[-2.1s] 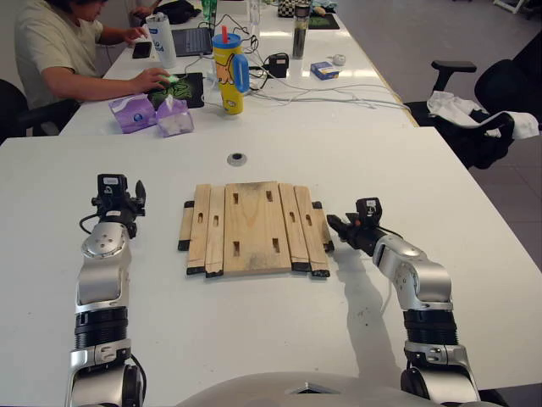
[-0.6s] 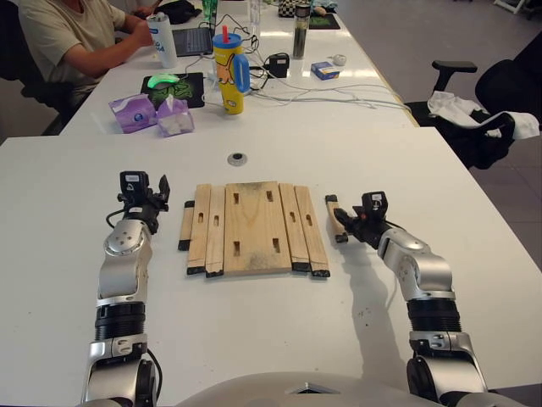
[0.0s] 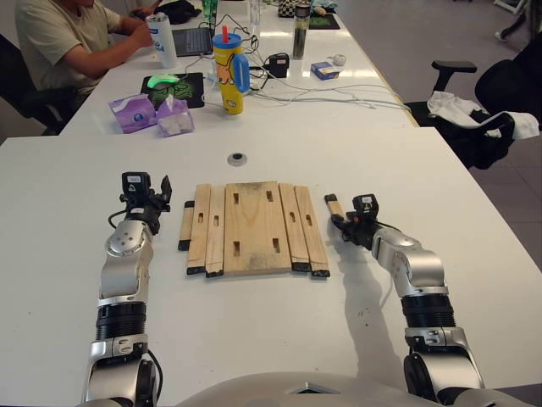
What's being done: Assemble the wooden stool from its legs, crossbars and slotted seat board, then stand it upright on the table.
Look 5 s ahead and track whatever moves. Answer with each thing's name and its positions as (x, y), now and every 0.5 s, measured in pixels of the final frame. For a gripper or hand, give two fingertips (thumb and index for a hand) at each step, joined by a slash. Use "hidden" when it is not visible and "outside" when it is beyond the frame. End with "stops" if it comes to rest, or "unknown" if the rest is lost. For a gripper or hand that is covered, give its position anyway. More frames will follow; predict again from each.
short wooden crossbar: (338, 217) (315, 192) (291, 168) (283, 170) (281, 172) (228, 163) (201, 196) (197, 204) (194, 204) (188, 206) (184, 206)
left gripper: (141, 176)/(167, 175) (194, 165)/(212, 163) (247, 153)/(257, 151) (266, 140)/(273, 145) (264, 142)/(271, 148) (205, 136)/(212, 140) (177, 175)/(183, 179) (171, 184)/(178, 188) (170, 183)/(176, 187) (163, 185)/(169, 188) (159, 185)/(166, 187)
right gripper: (331, 215)/(346, 213) (308, 195)/(323, 189) (285, 174)/(300, 166) (276, 176)/(290, 167) (274, 178)/(288, 169) (290, 183)/(307, 175) (299, 184)/(315, 178) (299, 185)/(316, 179) (299, 187)/(315, 182) (298, 189)/(314, 184) (296, 192)/(312, 187)

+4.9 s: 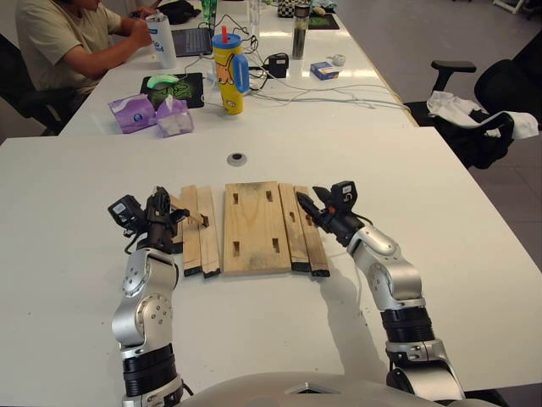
short wooden crossbar: (183, 208) (189, 201) (193, 201) (197, 203) stops
left gripper: (157, 187)/(163, 189) (169, 177)/(175, 178) (180, 178)/(190, 178) (188, 181)/(199, 181) (184, 183)/(208, 181) (184, 165)/(209, 163) (184, 146)/(210, 144) (180, 123)/(208, 122) (174, 149)/(203, 148) (181, 175)/(207, 173) (187, 189)/(205, 188)
right gripper: (296, 192)/(313, 187) (294, 193)/(310, 188) (294, 198)/(310, 192) (295, 198)/(311, 192) (293, 198)/(309, 192) (288, 198)/(304, 192) (283, 199)/(299, 192) (282, 199)/(298, 192) (283, 203)/(300, 197) stops

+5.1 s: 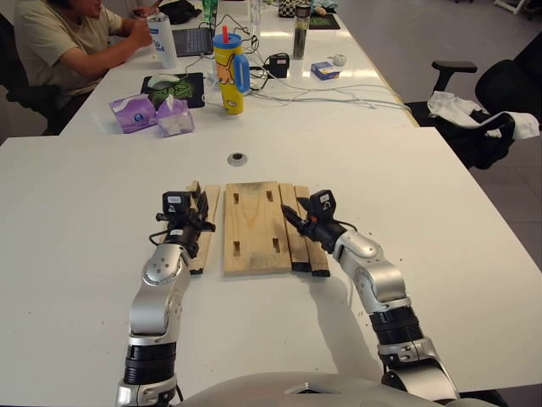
short wooden crossbar: (198, 203) (189, 187) (225, 125) (267, 112) (275, 121) (275, 121) (292, 150) (278, 183) (262, 193) (254, 201) (251, 207)
slotted wooden leg: (204, 229) (201, 213) (251, 157) (303, 146) (310, 157) (311, 158) (331, 176) (316, 196) (302, 195) (295, 198) (294, 202)
left gripper: (188, 192)/(204, 191) (183, 173)/(192, 174) (210, 102)/(223, 105) (243, 81)/(257, 85) (254, 89)/(268, 94) (247, 79)/(269, 86) (213, 146)/(228, 148) (256, 245)/(265, 270) (254, 253)/(258, 282) (254, 251)/(257, 280) (253, 247)/(258, 275)
right gripper: (280, 204)/(297, 198) (284, 194)/(305, 187) (302, 157)/(308, 164) (337, 116)/(317, 142) (335, 114)/(318, 126) (331, 118)/(319, 125) (344, 145)/(336, 147) (320, 174)/(316, 167) (299, 182)/(297, 169) (298, 196)/(300, 178) (311, 213)/(317, 193)

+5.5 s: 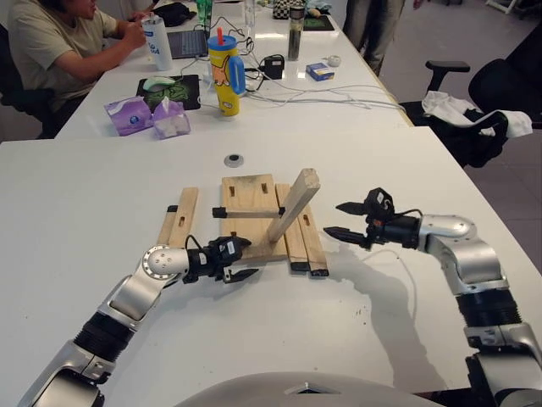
short wooden crossbar: (249, 213) (238, 212) (238, 212) (239, 212) (245, 210) (250, 206) stops
slotted wooden leg: (292, 206) (281, 208) (281, 208) (282, 208) (287, 204) (293, 197) stops
slotted wooden leg: (291, 227) (291, 227) (291, 227) (292, 227) (295, 226) (305, 200) (315, 123) (295, 103) (265, 190) (267, 224) (245, 217)
slotted wooden leg: (309, 231) (309, 231) (312, 230) (322, 225) stops
left gripper: (252, 242)/(259, 270) (243, 242)/(251, 270) (243, 242)/(251, 269) (243, 242)/(252, 269) (248, 240)/(259, 265) (253, 237)/(266, 260) (254, 237)/(268, 259) (253, 224)/(263, 245) (245, 197)/(244, 211) (244, 190)/(243, 197) (221, 191)/(226, 195)
right gripper: (324, 229)/(335, 207) (293, 240)/(313, 234) (284, 258)/(304, 251) (292, 252)/(314, 244) (289, 242)/(309, 235) (301, 216)/(318, 213) (311, 143)/(328, 143) (308, 134)/(321, 131) (299, 232)/(307, 217) (298, 256)/(301, 239) (291, 254)/(296, 238)
hand on the right: (140, 21)/(148, 28) (140, 20)/(148, 28) (143, 18)/(149, 28) (148, 15)/(151, 27) stops

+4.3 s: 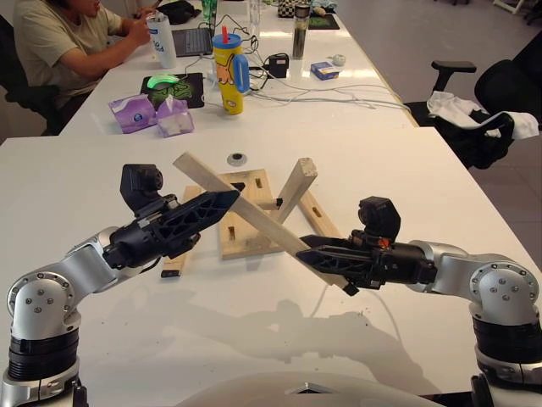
short wooden crossbar: (247, 205) (247, 205) (248, 204) (249, 204) (260, 196) (261, 194) (262, 193) (262, 191) (265, 190) (271, 188) (275, 183)
slotted wooden leg: (290, 197) (290, 197) (291, 196) (291, 194) (299, 183) (299, 180) (300, 180) (299, 179) (302, 179) (309, 178) (312, 172)
slotted wooden leg: (265, 223) (269, 226) (210, 204) (150, 182) (167, 180) (203, 192) (211, 195) (216, 193) (224, 190) (231, 187) (236, 182)
slotted wooden seat board: (248, 213) (248, 213) (249, 212) (249, 212) (254, 208) (254, 207) (254, 207) (256, 206) (259, 205) (264, 202) (268, 198)
left gripper: (245, 185)/(240, 193) (242, 197)/(246, 202) (190, 181)/(195, 186) (138, 166)/(143, 169) (155, 163)/(163, 170) (193, 174)/(203, 186) (201, 178)/(214, 195) (210, 176)/(221, 194) (219, 173)/(229, 193) (224, 170)/(235, 190) (231, 166)/(241, 184)
right gripper: (296, 254)/(300, 238) (301, 258)/(303, 239) (276, 248)/(285, 236) (251, 239)/(268, 232) (259, 230)/(278, 223) (260, 230)/(280, 221) (259, 231)/(278, 222) (258, 232)/(276, 223) (253, 230)/(269, 221) (254, 206)/(264, 201) (262, 185)/(269, 183)
hand on the left: (147, 14)/(155, 9) (147, 14)/(155, 9) (147, 14)/(156, 9) (148, 14)/(157, 9) (148, 14)/(157, 9) (147, 14)/(156, 9) (147, 14)/(157, 10) (149, 15)/(158, 11) (151, 15)/(161, 12) (154, 16)/(163, 12) (156, 20)/(164, 15)
hand on the right: (149, 14)/(154, 24) (148, 14)/(154, 24) (149, 13)/(155, 23) (150, 12)/(156, 23) (149, 13)/(155, 23) (146, 15)/(154, 24) (147, 15)/(154, 25) (149, 15)/(156, 25) (153, 15)/(159, 25) (158, 14)/(162, 25) (161, 16)/(163, 26)

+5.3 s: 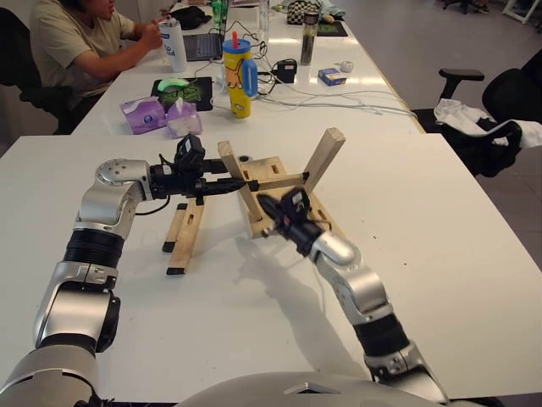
short wooden crossbar: (278, 181) (274, 181) (272, 181) (274, 181) (277, 182) (275, 182) (276, 183) (271, 183) (252, 188) (250, 189) (241, 190)
slotted wooden leg: (315, 170) (313, 171) (310, 170) (312, 171) (315, 172) (312, 171) (311, 171) (307, 172) (291, 181) (288, 180) (279, 180)
slotted wooden leg: (240, 181) (235, 180) (233, 180) (235, 180) (239, 181) (238, 180) (239, 183) (233, 182) (211, 182) (209, 183) (199, 185)
slotted wooden seat board: (270, 197) (268, 197) (265, 196) (267, 197) (270, 198) (268, 197) (267, 196) (264, 196) (254, 199) (253, 199) (249, 200)
black smartphone: (166, 12) (159, 8) (154, 8) (158, 10) (163, 13) (160, 11) (161, 12) (157, 8) stops
left gripper: (237, 166)/(246, 182) (232, 164)/(241, 181) (224, 173)/(237, 195) (227, 143)/(241, 162) (246, 88)/(264, 104) outside (229, 97)/(253, 103) (154, 164)/(180, 166) (174, 179)/(198, 183) (148, 176)/(174, 177) (172, 175)/(194, 181)
right gripper: (257, 196)/(265, 195) (270, 221)/(278, 220) (265, 219)/(273, 216) (265, 218)/(273, 216) (265, 217)/(274, 215) (263, 216)/(271, 214) (264, 216)/(273, 214) (258, 216)/(267, 214) (248, 213)/(256, 211) (294, 205)/(303, 205) (282, 174)/(290, 173)
hand on the left: (158, 21)/(167, 17) (151, 17)/(159, 14) (146, 18)/(154, 14) (150, 20)/(158, 16) (155, 23)/(163, 19) outside (153, 22)/(161, 18) (150, 18)/(157, 14) stops
hand on the right: (165, 17)/(166, 27) (155, 14)/(158, 24) (149, 15)/(153, 25) (153, 21)/(158, 29) (158, 28)/(163, 33) (153, 25)/(159, 31) (153, 25)/(160, 30) (151, 21)/(157, 26) stops

